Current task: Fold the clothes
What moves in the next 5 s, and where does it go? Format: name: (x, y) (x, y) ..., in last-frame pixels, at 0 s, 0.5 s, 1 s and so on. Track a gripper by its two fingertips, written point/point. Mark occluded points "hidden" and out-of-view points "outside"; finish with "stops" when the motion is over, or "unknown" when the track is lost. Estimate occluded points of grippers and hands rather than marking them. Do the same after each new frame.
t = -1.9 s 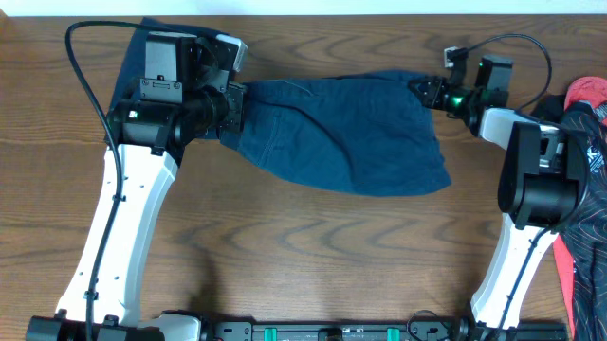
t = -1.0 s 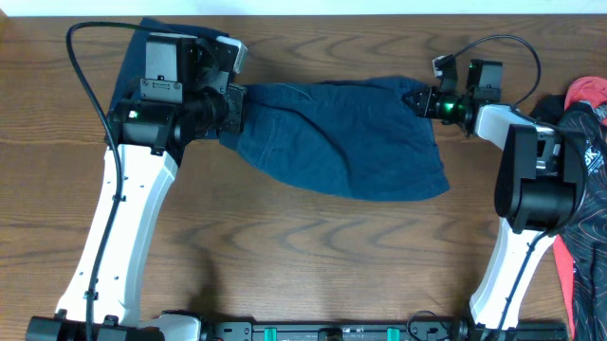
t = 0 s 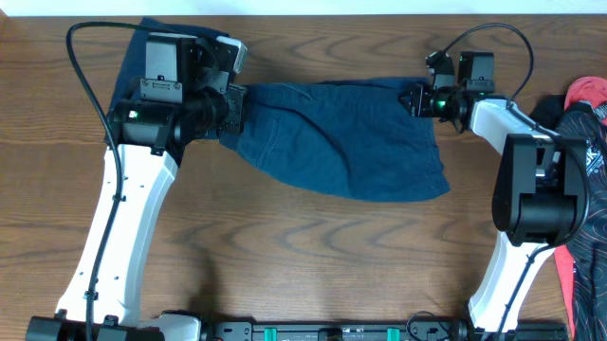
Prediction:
blue denim shorts: (345, 136) (350, 129) (355, 155) (360, 189) (361, 196) (361, 196) (365, 191) (380, 172) (384, 172) (387, 171) (393, 168)
robot's left gripper: (242, 97)/(243, 98) (242, 97)/(243, 97) (225, 146)/(227, 146) (212, 221)/(224, 222) (219, 194)/(236, 195) (248, 178)/(249, 178) (256, 174)/(257, 174) (286, 126)/(287, 126) (293, 101)/(294, 101) (276, 155)/(279, 155) (289, 121)/(290, 121)
robot's right gripper: (402, 97)/(413, 97) (427, 85)/(427, 85) (472, 99)/(472, 99) (493, 165)/(512, 170) (494, 127)/(521, 136) (405, 104)/(405, 104) (381, 111)/(381, 111) (435, 99)/(435, 99) (447, 99)/(447, 99) (437, 121)/(437, 121) (427, 126)/(427, 126)

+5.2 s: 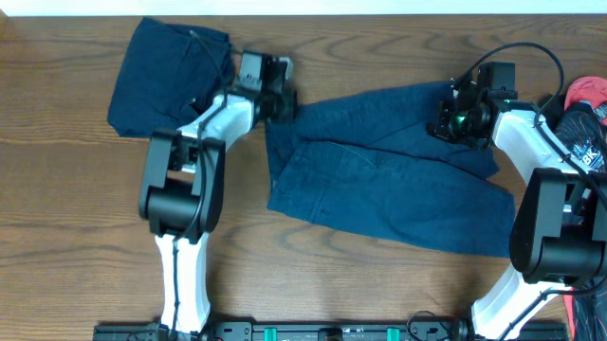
blue denim shorts: (391, 167) (391, 167) (393, 165) (388, 155) (373, 142) (371, 132) (372, 130) (372, 130) (371, 131) (368, 135) (362, 145)
robot's left gripper: (292, 102)/(293, 102) (265, 114)/(272, 113) (283, 145)/(285, 145) (286, 102)/(287, 102) (253, 94)/(271, 90) (240, 97)/(267, 94) (252, 88)/(277, 89) (280, 95)/(291, 95) (288, 105)/(289, 105) (262, 139)/(263, 139) (252, 175)/(253, 175)
robot's right gripper: (427, 126)/(427, 126) (426, 128)/(429, 129) (426, 127)/(429, 128) (426, 127)/(429, 129) (436, 115)/(437, 116) (424, 87)/(430, 90) (453, 79)/(468, 85) (455, 95)/(468, 100) (455, 96)/(467, 101) (468, 126)/(485, 134) (469, 154)/(491, 164)

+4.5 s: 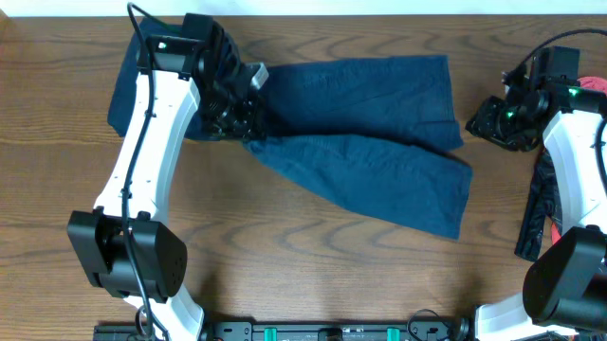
blue denim shorts: (368, 135) (362, 145) (355, 155) (346, 165) (337, 176) (332, 182) (347, 166) (358, 155) (362, 151) (367, 138) (368, 134)
robot's left gripper: (262, 139)/(263, 139) (252, 175)/(253, 175) (247, 173)/(248, 173) (232, 172)/(242, 173) (218, 170)/(250, 174) (222, 155)/(255, 159) (225, 140)/(261, 144) (258, 144)/(275, 146) (281, 145)/(282, 145) (294, 105)/(294, 105) (251, 98)/(273, 100)
robot's right gripper: (468, 126)/(485, 134) (469, 154)/(491, 164) (443, 149)/(463, 157) (392, 225)/(395, 226) (406, 200)/(418, 201) (404, 152)/(410, 154) (418, 110)/(419, 110) (443, 78)/(456, 87) (476, 71)/(492, 79) (463, 91)/(481, 99) (440, 160)/(465, 172)

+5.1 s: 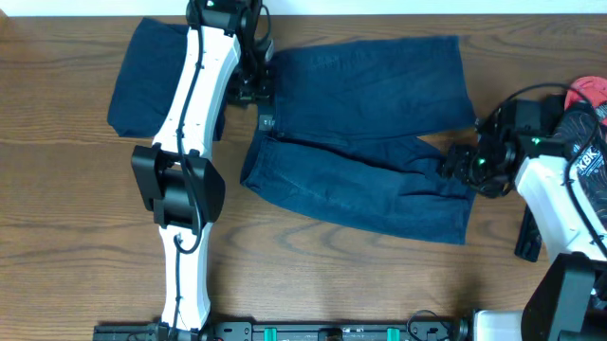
blue denim shorts: (368, 134) (368, 134) (366, 137) (362, 140) (358, 144) (358, 145) (358, 143) (358, 145) (338, 159) stops
robot's left gripper: (245, 108)/(267, 109) (202, 132)/(234, 135) (240, 183)/(269, 187) (248, 209)/(251, 210) (225, 203)/(233, 203) (216, 206)/(241, 207) (229, 183)/(253, 186) (259, 210)/(260, 211) (219, 208)/(220, 207) stops
robot's right gripper: (438, 168)/(464, 180) (435, 178)/(462, 191) (416, 173)/(436, 180) (417, 184)/(437, 191) (438, 202)/(461, 213) (435, 223)/(435, 223) (452, 207)/(452, 207) (459, 209)/(459, 209) (464, 207)/(479, 213) (428, 231)/(449, 239) (425, 193)/(442, 200)

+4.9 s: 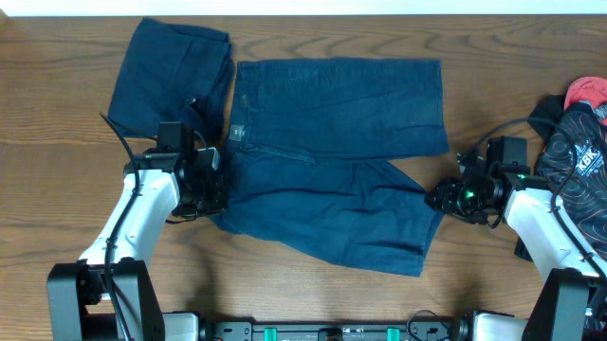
blue denim shorts: (338, 159) (337, 152) (336, 147) (336, 150) (336, 146) (335, 138) (341, 145) (343, 147) (343, 149) (335, 154) (336, 156)
robot's left gripper: (217, 207)/(222, 206) (217, 206)/(223, 206) (218, 206)/(223, 205) (217, 206)/(223, 205) (217, 205)/(223, 204) (215, 203)/(221, 203) (211, 207)/(221, 206) (218, 213)/(237, 209) (231, 223)/(244, 220) (213, 227)/(214, 227) (196, 236)/(209, 228)
robot's right gripper: (426, 198)/(441, 204) (428, 198)/(434, 202) (439, 140)/(447, 145) (425, 204)/(440, 216) (428, 233)/(429, 234) (433, 179)/(433, 179) (452, 217)/(462, 223) (448, 228)/(473, 245) (441, 249)/(452, 260) (442, 252)/(442, 252) (440, 246)/(451, 258)

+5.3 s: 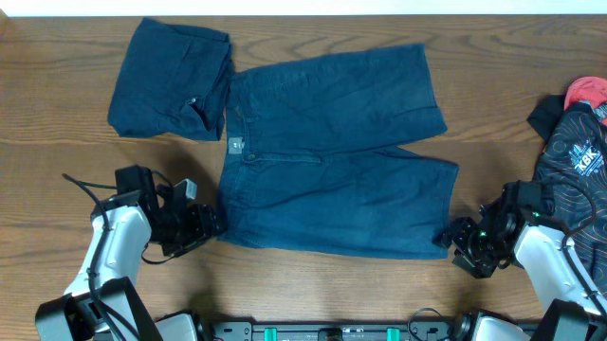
blue denim shorts: (337, 156) (337, 156) (340, 154) (335, 162) (329, 170) (328, 171) (328, 171) (328, 171) (328, 171) (328, 167) (327, 161)
robot's left gripper: (207, 240)/(228, 229) (218, 240)/(234, 231) (230, 229)/(231, 229) (211, 212)/(212, 211) stops
robot's right gripper: (436, 241)/(454, 260) (446, 251)/(452, 257) (443, 251)/(443, 251) (467, 212)/(467, 212) (462, 217)/(471, 224) (421, 252)/(421, 252) (415, 254)/(425, 264) (414, 272)/(428, 284) (412, 279)/(417, 284) (423, 251)/(423, 251) (435, 218)/(435, 218)

